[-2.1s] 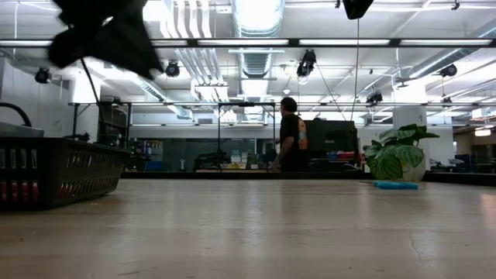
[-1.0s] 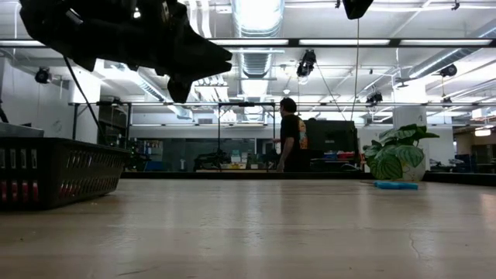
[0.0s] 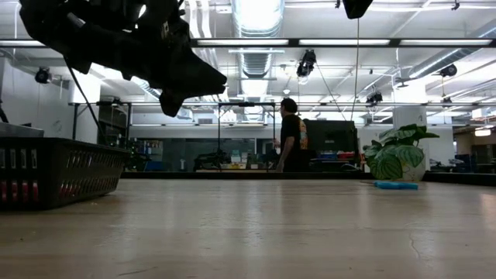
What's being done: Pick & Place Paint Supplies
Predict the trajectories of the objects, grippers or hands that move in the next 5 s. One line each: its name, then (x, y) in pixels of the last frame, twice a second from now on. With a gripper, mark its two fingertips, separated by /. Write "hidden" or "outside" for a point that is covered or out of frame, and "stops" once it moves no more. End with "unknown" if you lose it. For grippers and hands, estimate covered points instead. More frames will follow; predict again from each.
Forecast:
blue-handled scissors: (392, 184) (392, 184) (392, 184) (392, 184) (392, 184) (392, 184) (376, 183) (360, 183) (347, 183) (337, 183) (326, 184)
robot's right gripper: outside outside/(307, 9) (359, 79)/(376, 88) (380, 120)/(400, 123) (380, 157)/(400, 162) (370, 165)/(390, 173) (379, 181)/(400, 187) (359, 180)/(380, 186) (313, 196)/(333, 200) (276, 160)/(294, 164) (301, 180)/(318, 181)

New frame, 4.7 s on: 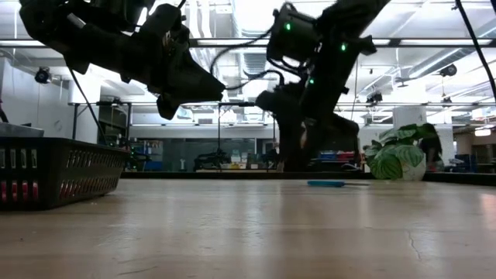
blue-handled scissors: (333, 184) (321, 184) (308, 184) (281, 185) (240, 186) (241, 186) (242, 187) (248, 187) (254, 188) stops
robot's right gripper: (279, 160)/(296, 163) (305, 186)/(322, 187) (280, 179)/(298, 185) (248, 195)/(266, 201) (190, 182)/(211, 191) (195, 178)/(215, 188) (219, 115)/(236, 127) (256, 80)/(269, 90) (287, 54)/(290, 59) (333, 45)/(333, 45) (382, 20)/(382, 20)

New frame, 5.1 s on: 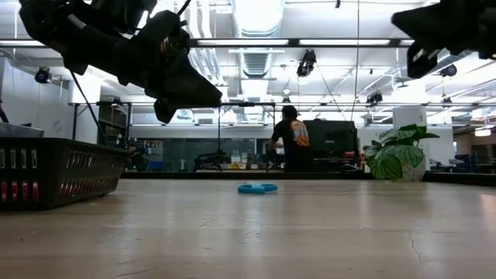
robot's left gripper: (219, 103)/(220, 96) (219, 103)/(220, 96) (219, 103)/(220, 96) (219, 101)/(221, 93) (210, 114)/(215, 106) (224, 111)/(234, 105) (221, 153)/(234, 151) (226, 178)/(239, 176) (232, 187)/(245, 185) (230, 196)/(239, 194) (231, 195)/(232, 195)
robot's right gripper: (391, 17)/(391, 17) (402, 42)/(402, 42) (402, 53)/(402, 53) stops

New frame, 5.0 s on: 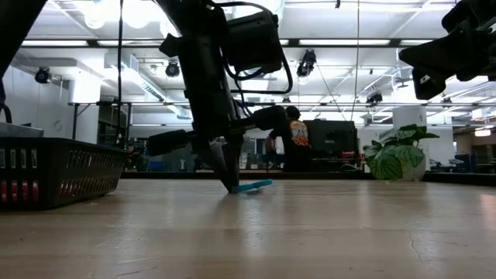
blue-handled scissors: (251, 186) (240, 168) (201, 115) (120, 70) (37, 89) (33, 157) (31, 161) stops
robot's left gripper: (231, 195)/(232, 195) (229, 176)/(230, 176) (192, 121)/(192, 121) (102, 68)/(103, 68) (12, 92)/(13, 92) (4, 165)/(5, 164) outside/(11, 165) outside/(17, 160) (45, 100)/(60, 94) (165, 35)/(172, 28) (248, 32)/(254, 23)

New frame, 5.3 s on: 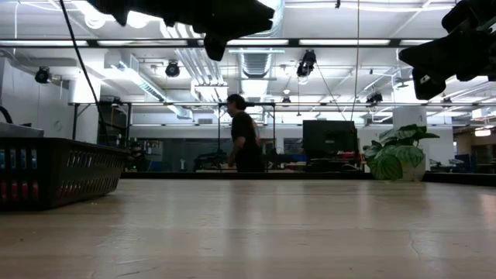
robot's left gripper: (273, 22)/(274, 13) (194, 25)/(193, 25) (133, 18)/(133, 18) (107, 25)/(107, 25) (102, 55)/(102, 55) stops

